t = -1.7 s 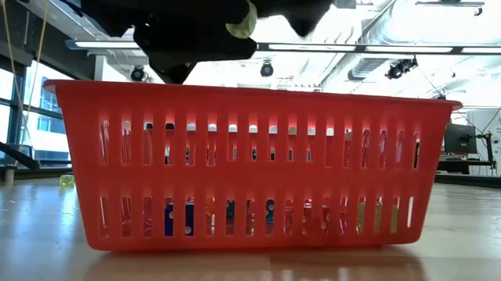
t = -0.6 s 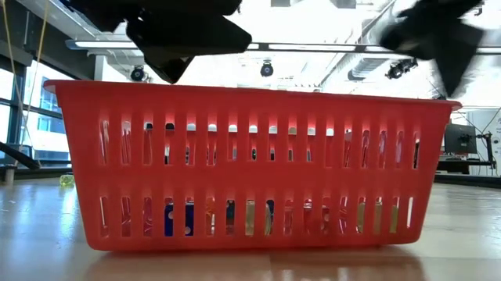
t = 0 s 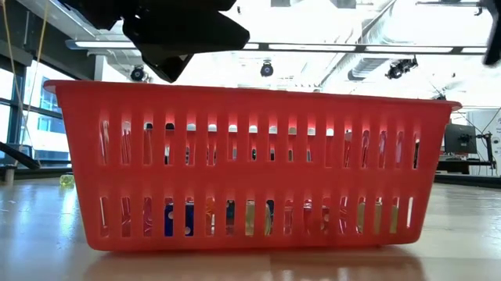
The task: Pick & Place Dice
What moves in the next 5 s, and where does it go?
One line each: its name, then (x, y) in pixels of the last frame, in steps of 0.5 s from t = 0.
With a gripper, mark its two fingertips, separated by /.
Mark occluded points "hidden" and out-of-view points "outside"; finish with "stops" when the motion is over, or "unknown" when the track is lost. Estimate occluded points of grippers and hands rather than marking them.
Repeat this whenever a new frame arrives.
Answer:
dark die with white pips: hidden hidden hidden hidden hidden hidden hidden hidden (444, 121) (337, 40) (289, 182)
left gripper: (234, 2)/(249, 37) (221, 1)/(239, 38) (203, 16)/(225, 54) (215, 4)/(231, 12) (184, 16)/(198, 24) (139, 36)/(153, 55) (111, 50)/(125, 75) (113, 52)/(126, 76) (103, 55)/(119, 80) (103, 55)/(120, 80) (129, 34)/(140, 63)
right gripper: (499, 20)/(485, 62) outside outside (499, 176)/(499, 172) (499, 179)/(499, 175) (499, 184)/(499, 179) (499, 187)/(499, 181) (497, 182)/(494, 177) (450, 122)/(439, 124) (337, 42)/(328, 43) (287, 81)/(276, 71)

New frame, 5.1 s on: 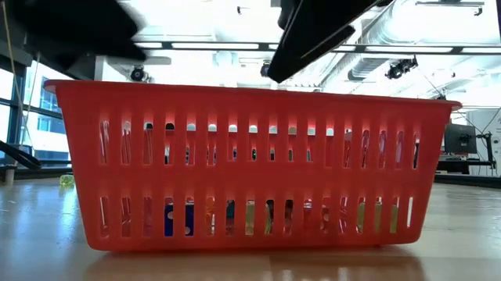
left gripper: (137, 28)/(146, 58) (165, 0)/(177, 30) (157, 9)/(163, 38) (150, 63)/(145, 78) (142, 118)/(127, 117) (140, 154)/(121, 149) (141, 162)/(122, 157) (139, 162)/(120, 158) (130, 173)/(115, 168) (124, 180)/(115, 176) (130, 163)/(122, 160)
right gripper: (278, 82)/(266, 73) outside (427, 33)/(408, 44) outside outside outside outside outside outside outside outside

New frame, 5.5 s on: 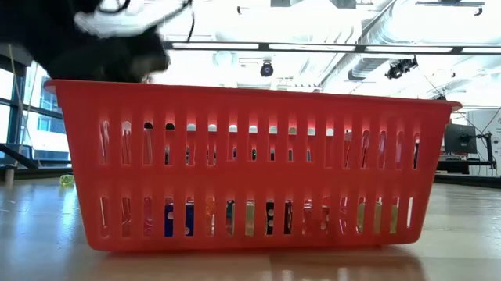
blue die: hidden hidden (237, 38) (240, 85) (240, 75) (234, 193) (233, 216) stops
left gripper: (139, 133)/(132, 131) outside (250, 17)/(254, 37) (258, 60)/(259, 84) (259, 44)/(259, 76) (266, 42)/(262, 76) (231, 16)/(245, 42) (242, 71)/(227, 81) (232, 120)/(191, 117) (225, 140)/(177, 137) (216, 163)/(169, 158)

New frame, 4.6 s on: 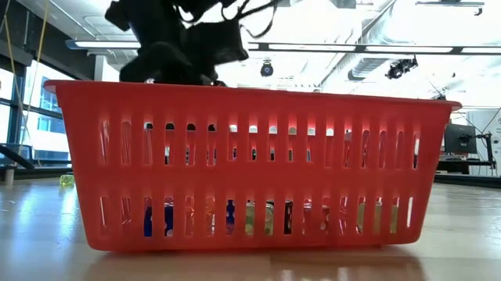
pink die: hidden hidden hidden hidden hidden (218, 19) (213, 30) (219, 16) (223, 11) (223, 44) (222, 160)
left gripper: (224, 144)/(174, 140) (214, 167)/(168, 162) (204, 179)/(174, 175) (199, 176)/(183, 174) (212, 118)/(203, 120) (230, 6)/(237, 22) (227, 12)/(235, 36) (232, 5)/(241, 24) (235, 0)/(244, 21) (235, 0)/(243, 28) (230, 0)/(243, 24)
right gripper: outside outside outside outside outside outside outside outside (251, 11)/(243, 5) (247, 7)/(238, 3) (252, 32)/(247, 14)

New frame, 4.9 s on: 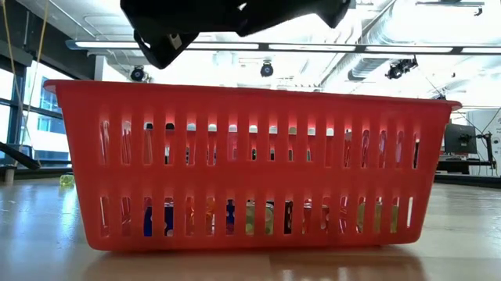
pink die: (227, 146) (200, 217) stops
left gripper: (233, 0)/(246, 23) (215, 0)/(233, 26) (217, 25)/(224, 46) (215, 47)/(214, 65) (209, 59)/(206, 76) (206, 62)/(201, 79) (204, 65)/(197, 82) (202, 67)/(195, 83) (198, 65)/(192, 82) (192, 64)/(186, 80) (185, 62)/(179, 79)
right gripper: (241, 35)/(237, 16) (295, 20)/(286, 8) outside outside outside outside (352, 156)/(333, 155) (350, 166)/(331, 164) (349, 172)/(331, 169) (345, 173)/(330, 171) (342, 173)/(330, 171)

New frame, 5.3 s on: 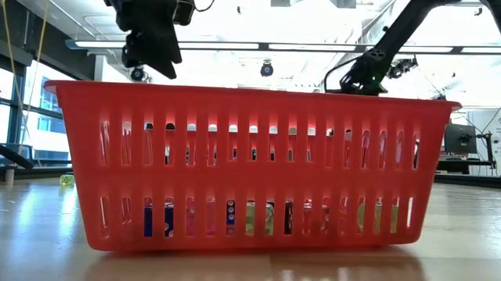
pale yellow die: (257, 219) (257, 219) (257, 219) (257, 219) (257, 219) (257, 219) (257, 219) (251, 219) (242, 219) stops
dark die with white pips: (283, 217) (283, 217) (283, 217) (283, 217) (283, 217) (283, 217) (283, 217) (277, 217) (269, 217) stops
green die: hidden hidden hidden hidden hidden hidden hidden (296, 205) (297, 219) stops
left gripper: (181, 62)/(175, 78) (161, 68)/(155, 74) (139, 71)/(137, 64) (117, 60)/(121, 38) (111, 50)/(108, 22) (116, 57)/(115, 22) (120, 63)/(119, 29) (111, 42)/(102, 15) (122, 48)/(95, 23) (127, 86)/(73, 68) (102, 101)/(59, 90)
right gripper: (340, 173)/(330, 172) outside outside outside outside outside (313, 0)/(299, 0) (306, 0)/(291, 0) (329, 1)/(316, 0) (360, 7)/(351, 5) (352, 25)/(344, 21)

